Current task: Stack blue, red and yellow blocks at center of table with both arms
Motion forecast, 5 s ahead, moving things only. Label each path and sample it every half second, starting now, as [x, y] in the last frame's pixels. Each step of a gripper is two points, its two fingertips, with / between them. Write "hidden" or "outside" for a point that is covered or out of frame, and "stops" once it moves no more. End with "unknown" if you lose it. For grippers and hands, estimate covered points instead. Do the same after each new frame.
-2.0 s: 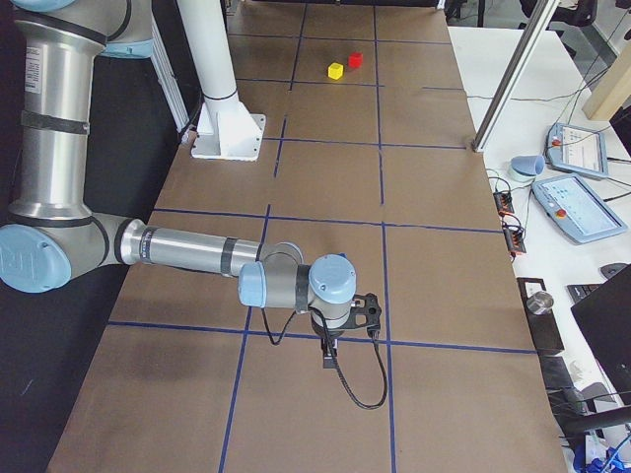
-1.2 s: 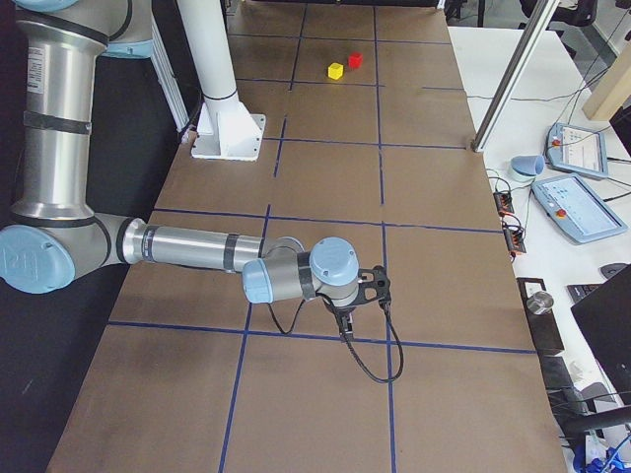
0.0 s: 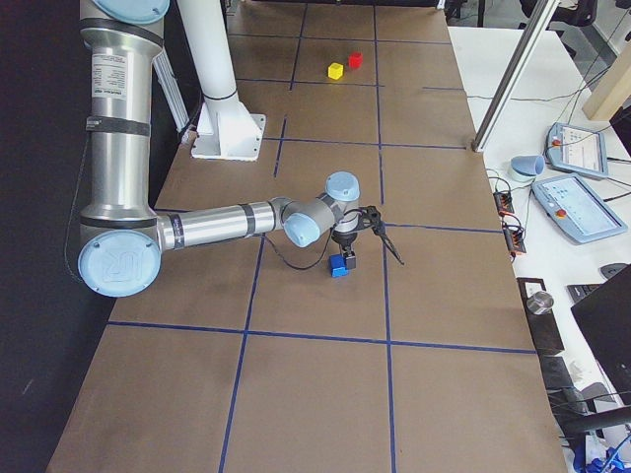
blue block: [338, 266] [338, 266] [340, 261] [347, 244] [358, 184] [352, 152] [349, 142] stops
robot's right gripper: [341, 244]/[348, 268] [334, 254]/[341, 278] [334, 260]/[339, 276] [343, 238]/[347, 252] [354, 182]/[356, 193] [350, 146]/[350, 156] [345, 135]/[344, 144] [344, 131]/[343, 144] [349, 125]/[349, 140] [375, 131]/[378, 147] [392, 168]/[403, 186]

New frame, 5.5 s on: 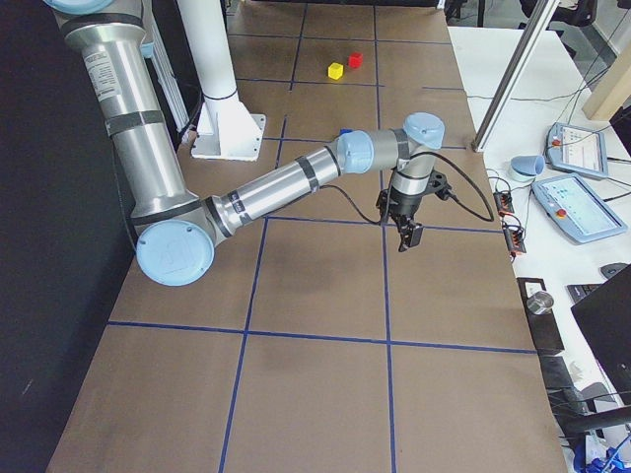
red block: [355, 60] [355, 60] [355, 60] [355, 60] [355, 60] [355, 60] [355, 60] [358, 70] [362, 79] [364, 89] [353, 111]
robot's left gripper: outside/[341, 6] outside/[351, 4] outside/[354, 4] [362, 16]/[354, 23] [359, 35]/[352, 41] [357, 51]/[351, 59] [357, 57]/[352, 65] [358, 61]/[354, 66] [368, 65]/[365, 70] [366, 90]/[366, 95] [350, 114]/[352, 121]
robot's right gripper: [382, 228]/[400, 252] [337, 288]/[352, 320] [313, 309]/[317, 345] stops

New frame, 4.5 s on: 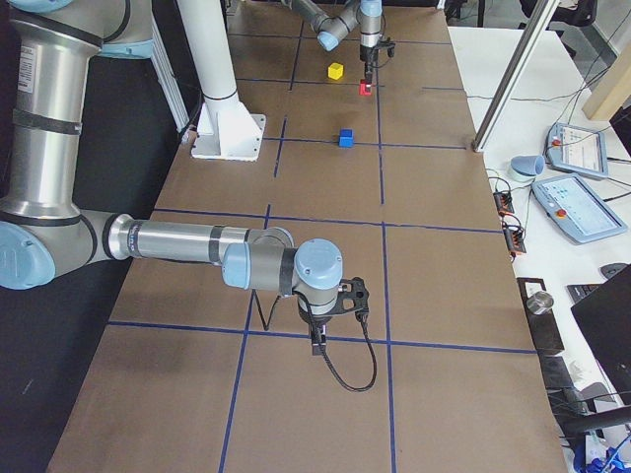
red block: [365, 88] [353, 110] [346, 125] stops
robot's left gripper: [366, 88]/[366, 93] [351, 113]/[352, 120] [348, 123]/[349, 131] [346, 125]/[348, 134] [345, 126]/[346, 135] [345, 127]/[345, 135] [345, 127]/[346, 135] [345, 126]/[346, 135] [350, 117]/[350, 130] [357, 85]/[355, 97] [356, 53]/[349, 63]

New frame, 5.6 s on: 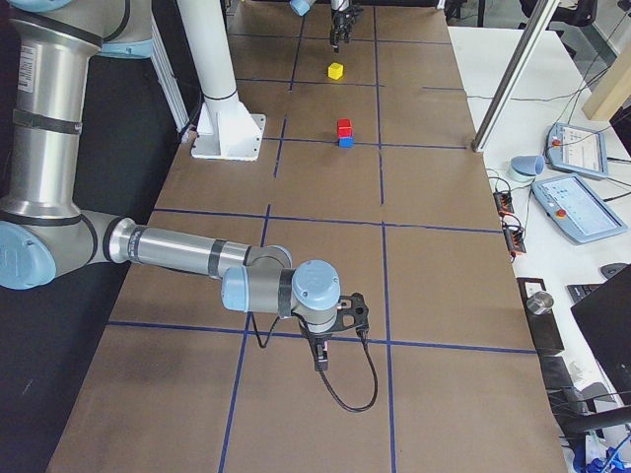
robot's left gripper: [345, 45]/[336, 54] [343, 52]/[334, 61] [335, 63]/[327, 72] [334, 65]/[326, 73] [335, 64]/[327, 72] [336, 63]/[328, 71] [336, 65]/[328, 74] [337, 69]/[329, 78] [337, 72]/[332, 78] [342, 69]/[338, 76] [346, 73]/[344, 80]

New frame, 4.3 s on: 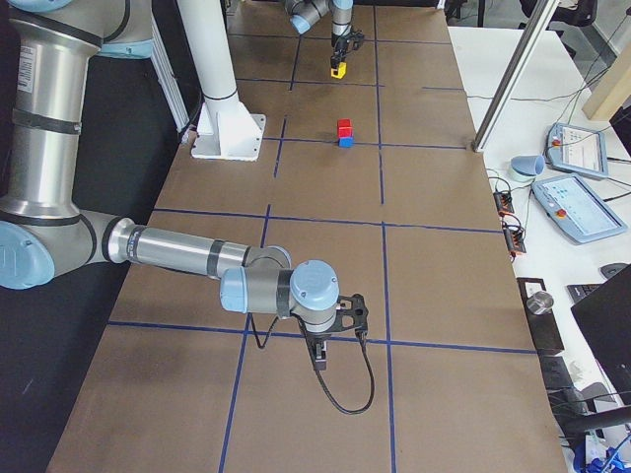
yellow block: [338, 70] [344, 74] [348, 80] [350, 94] [352, 105] [350, 111] [349, 116] stops
robot's left gripper: [340, 70]/[335, 76] [344, 70]/[342, 77] [349, 81]/[348, 88] [351, 94]/[352, 102] [348, 106]/[350, 114] [347, 112]/[348, 120] [347, 115]/[349, 124] [347, 116]/[348, 124] [347, 111]/[348, 124] [350, 91]/[350, 104] [362, 50]/[356, 61]

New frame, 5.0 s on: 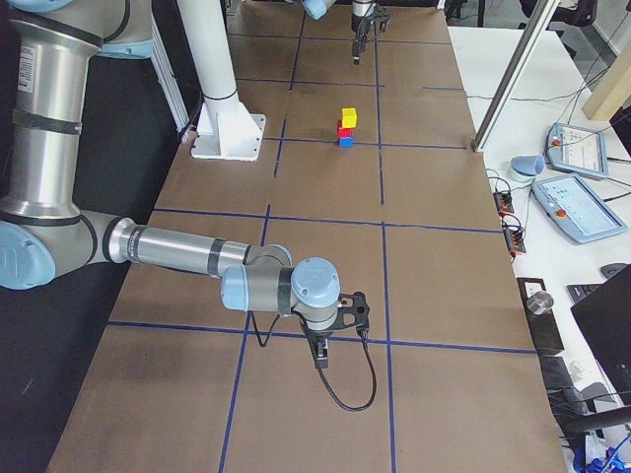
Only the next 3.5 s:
robot's left gripper: [361, 53]/[356, 64] [361, 12]/[355, 21] outside/[339, 6] [336, 1]/[333, 9] stops

